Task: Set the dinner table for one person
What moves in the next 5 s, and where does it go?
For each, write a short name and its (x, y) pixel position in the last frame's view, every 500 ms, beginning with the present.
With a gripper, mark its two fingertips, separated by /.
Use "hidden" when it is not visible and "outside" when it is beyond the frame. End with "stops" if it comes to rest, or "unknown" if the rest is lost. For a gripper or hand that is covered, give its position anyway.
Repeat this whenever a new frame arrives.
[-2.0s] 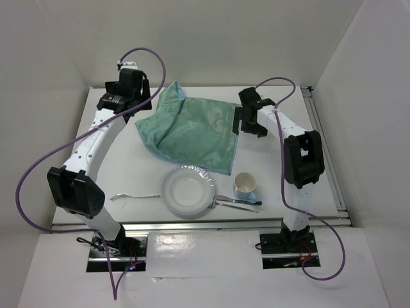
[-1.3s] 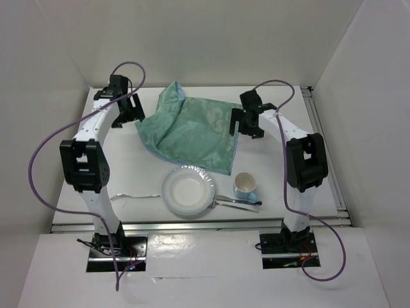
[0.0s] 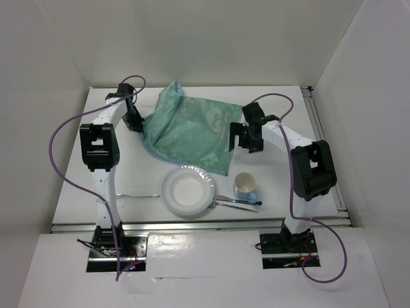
green cloth placemat: (191, 131) (188, 132) (187, 129) (191, 105) (195, 114) (195, 107) (199, 94) (201, 104) (197, 105) (192, 113) (192, 134)
robot's left gripper: (141, 132)/(141, 132) (133, 129)/(133, 129) (132, 132)/(132, 132) (134, 88)/(134, 88) (138, 108)/(138, 108) (138, 86)/(138, 86) (130, 70)/(130, 70) (127, 68)/(127, 68) (134, 66)/(134, 66) (136, 106)/(136, 106) (130, 148)/(144, 136)
robot's right gripper: (230, 150)/(249, 152) (224, 157)/(241, 159) (225, 159)/(225, 159) (242, 92)/(242, 92) (253, 117)/(253, 117) (251, 86)/(251, 86) (263, 73)/(263, 73) (263, 64)/(263, 64) (253, 58)/(253, 58) (248, 110)/(248, 110) (240, 131)/(256, 139)

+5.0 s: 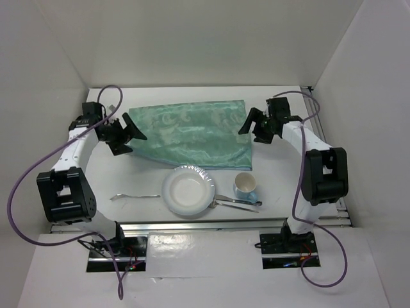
green cloth placemat: (192, 134) (190, 138) (190, 138) (195, 141) stops
light blue mug: (245, 187) (245, 187) (245, 187) (245, 187) (245, 187) (245, 187) (245, 187) (243, 186) (243, 176) (240, 132) (237, 115)
robot's left gripper: (132, 149)/(145, 138) (124, 120)/(124, 120) (146, 139)/(146, 139) (152, 141)/(152, 141) (149, 135)/(154, 133) (136, 126)/(148, 122) (151, 142)/(160, 140) (159, 144)/(162, 144) (162, 143)/(163, 143) (154, 150)/(167, 148) (149, 175)/(167, 171)
robot's right gripper: (240, 132)/(255, 140) (242, 110)/(242, 110) (235, 133)/(235, 133) (244, 137)/(244, 137) (249, 129)/(256, 133) (254, 138)/(269, 146) (250, 174)/(263, 181) (250, 182)/(254, 184) (256, 181)/(257, 181) (248, 122)/(249, 123) (246, 115)/(248, 115)

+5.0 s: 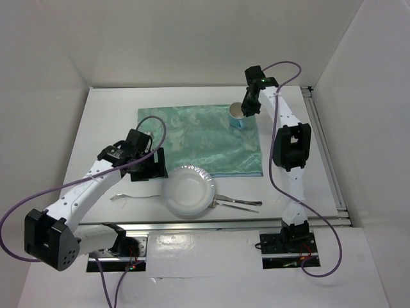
white plate: (188, 190) (188, 190) (188, 190) (188, 190) (191, 189) (194, 184) (193, 164) (192, 139) (197, 133) (199, 137) (198, 137)
robot's left gripper: (148, 179)/(167, 176) (151, 188)/(171, 184) (155, 191)/(174, 186) (163, 194)/(178, 190) (171, 193)/(176, 191) (175, 179)/(178, 179) (174, 157)/(177, 157) (173, 134)/(176, 133) (182, 131)/(184, 130) (179, 136)/(189, 131) (154, 135)/(171, 129)
robot's right gripper: (246, 115)/(247, 115) (246, 114)/(248, 115) (236, 106)/(253, 114) (247, 76)/(265, 86) (249, 85)/(269, 95) (250, 85)/(269, 95) (251, 86)/(271, 95) (260, 96)/(280, 105) (265, 104)/(285, 113) (265, 110)/(285, 118) (265, 117)/(286, 125)

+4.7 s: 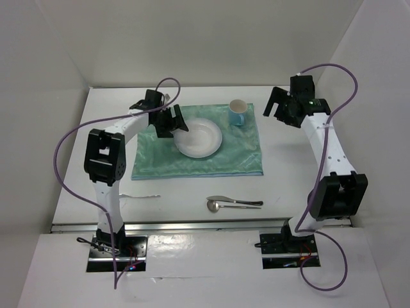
silver fork: (135, 196) (135, 196) (133, 197) (131, 197) (132, 183) (144, 146) (159, 138) (161, 144) stops
robot's left gripper: (173, 136)/(188, 130) (138, 155)/(156, 144) (127, 201)/(139, 186) (131, 204)/(136, 197) (124, 189)/(124, 189) (148, 136)/(148, 136) (160, 136)/(160, 136) (154, 143)/(166, 144) (143, 122)/(158, 122) (142, 129)/(158, 128) (143, 129)/(158, 128)
robot's right gripper: (266, 114)/(286, 122) (263, 120)/(283, 127) (258, 124)/(278, 130) (257, 124)/(277, 130) (257, 124)/(277, 130) (257, 125)/(276, 131) (257, 126)/(277, 132) (226, 164)/(245, 164) (227, 199)/(227, 199) (227, 209)/(227, 209) (221, 200)/(221, 200)

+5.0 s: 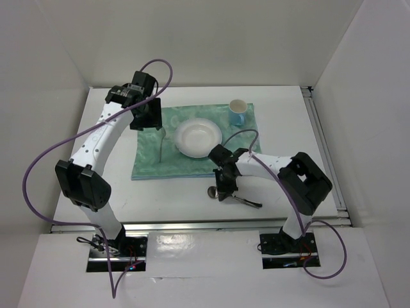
silver spoon: (233, 198) (232, 198) (230, 200) (223, 205) (214, 186) (226, 159) (236, 150) (234, 146) stops
robot's left gripper: (143, 129)/(158, 128) (144, 130)/(159, 129) (145, 132)/(160, 131) (145, 132)/(160, 130) (144, 131)/(160, 130) (140, 128)/(156, 126) (133, 119)/(152, 115) stops
robot's right gripper: (221, 199)/(221, 199) (220, 191)/(231, 190) (224, 201)/(234, 198) (224, 205)/(226, 204) (210, 192)/(210, 192) (236, 149)/(236, 149) (239, 152)/(239, 152) (234, 143)/(234, 143) (230, 143)/(239, 143) (235, 138)/(241, 138) (225, 186)/(236, 180)

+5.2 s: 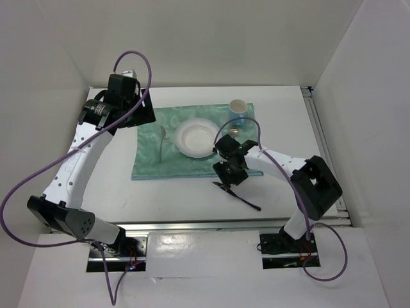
silver table knife: (236, 196) (231, 199) (201, 200) (198, 200) (198, 200) (198, 200) (199, 194) (198, 193) (202, 181) (235, 149) (243, 146)
robot's right gripper: (226, 190)/(236, 184) (219, 197)/(225, 193) (190, 201)/(193, 197) (179, 193)/(185, 187) (206, 205)/(216, 194) (205, 204)/(214, 192) (204, 198)/(206, 194) (204, 198)/(205, 195) (205, 186)/(207, 183) (235, 155)/(238, 154) (243, 152)/(246, 152)

